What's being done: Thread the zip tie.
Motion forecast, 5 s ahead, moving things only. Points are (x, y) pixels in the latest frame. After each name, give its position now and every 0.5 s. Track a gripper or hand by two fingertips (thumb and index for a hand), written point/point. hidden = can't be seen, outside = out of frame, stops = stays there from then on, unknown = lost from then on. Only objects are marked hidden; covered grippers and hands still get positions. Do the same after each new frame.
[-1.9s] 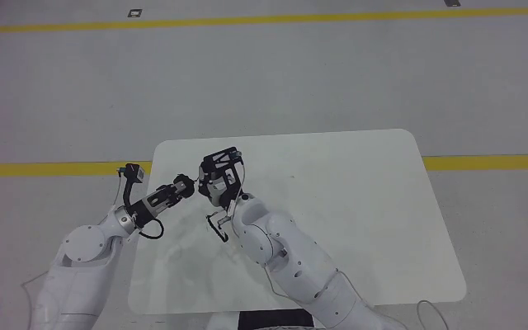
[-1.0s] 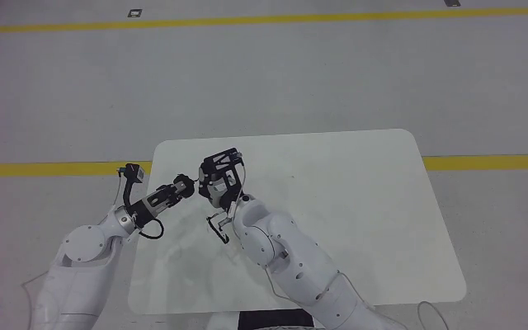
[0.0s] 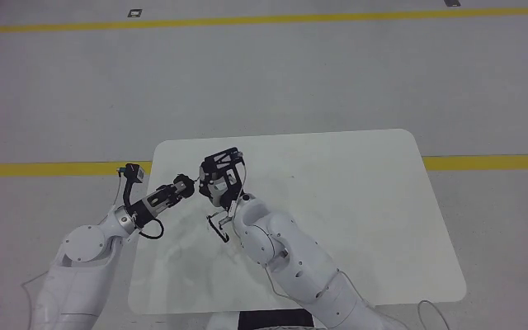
robot's right gripper: (199, 169)/(200, 169) (199, 168)/(199, 168) (199, 170)/(199, 170) (198, 171)/(199, 171) stops

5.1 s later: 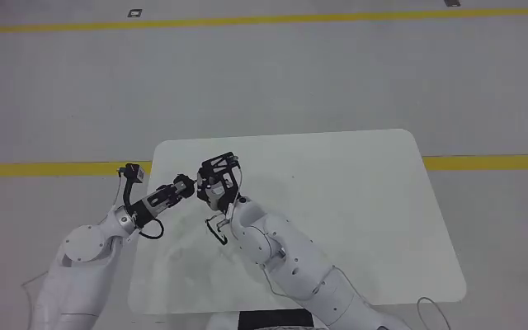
black zip tie: (188, 184) (188, 184) (188, 184) (188, 184) (188, 184) (180, 179) (169, 181) (166, 183) stops
black zip tie: (203, 178) (203, 178) (203, 178) (202, 177) (202, 177) (192, 170) (178, 172) (172, 173) (171, 173) (168, 173) (166, 172)
robot's left gripper: (193, 179)/(193, 179) (193, 179)/(193, 179) (193, 179)/(193, 179) (193, 179)/(193, 179) (193, 179)/(193, 179) (184, 174)/(184, 174) (169, 176)/(169, 175) (170, 179)/(170, 179) (170, 179)/(170, 179) (171, 179)/(170, 178) (165, 178)/(165, 178)
robot's right gripper: (197, 175)/(198, 175) (194, 180)/(195, 180) (196, 177)/(196, 176) (188, 181)/(215, 170) (195, 193)/(239, 170) (194, 193)/(239, 170) (194, 193)/(239, 170) (196, 195)/(237, 175) (202, 189)/(214, 198) (201, 187)/(207, 201) (214, 172)/(197, 200)

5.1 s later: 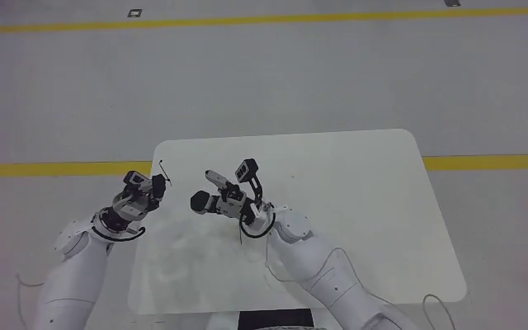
black zip tie: (165, 172) (166, 174) (166, 174) (166, 174) (166, 174) (165, 176) (168, 178) (172, 184) (178, 189) (182, 194) (183, 196)
robot's right gripper: (211, 171)/(193, 201) (204, 167)/(180, 202) (198, 170)/(174, 206) (183, 171)/(170, 193) (180, 173)/(167, 192) (177, 175)/(168, 188) (174, 180)/(173, 182) (176, 183)/(175, 183) (181, 188)/(180, 188) (183, 191)/(182, 191) (183, 193)/(183, 193)

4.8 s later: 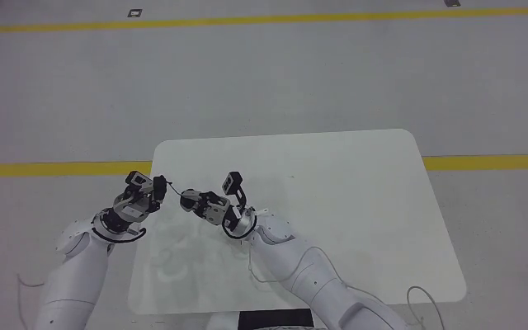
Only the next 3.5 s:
robot's right gripper: (182, 193)/(182, 193) (186, 191)/(186, 191) (231, 163)/(209, 190) (256, 153)/(227, 178) (275, 146)/(250, 166) (291, 140)/(264, 157) stops

